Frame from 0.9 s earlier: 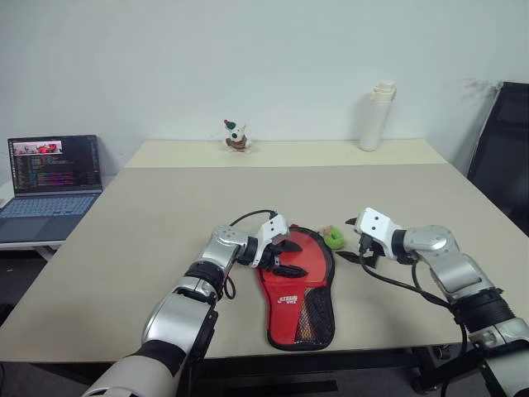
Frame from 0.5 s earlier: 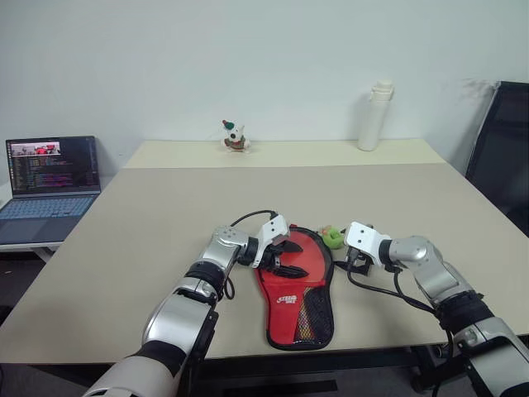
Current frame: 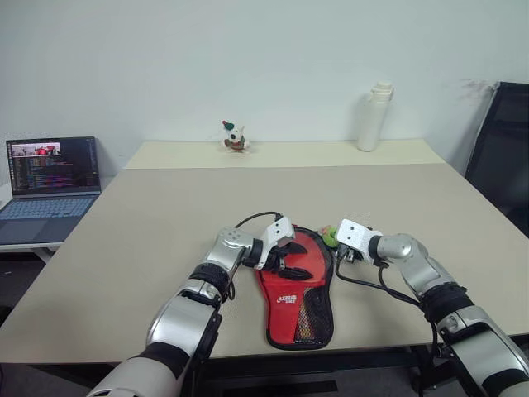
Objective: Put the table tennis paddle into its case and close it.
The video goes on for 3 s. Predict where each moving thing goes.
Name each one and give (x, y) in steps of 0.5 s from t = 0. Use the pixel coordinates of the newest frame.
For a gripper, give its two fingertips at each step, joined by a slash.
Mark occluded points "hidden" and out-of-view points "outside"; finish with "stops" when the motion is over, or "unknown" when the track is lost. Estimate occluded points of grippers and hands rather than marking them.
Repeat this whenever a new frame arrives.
green plush zipper charm: (331, 237) (350, 244) (372, 321) (363, 386) (354, 387) (324, 374) (322, 370)
left gripper: (313, 276)/(308, 251) (322, 275)/(315, 252) (328, 276)/(319, 252) (327, 277)/(319, 254) (326, 277)/(317, 254) (304, 277)/(300, 250) (269, 268)/(257, 245)
right gripper: (332, 248)/(337, 237) (354, 251)/(358, 244) (376, 334)/(381, 326) (369, 395)/(374, 393) (360, 395)/(365, 389) (358, 299)/(363, 282) (350, 247)/(358, 232)

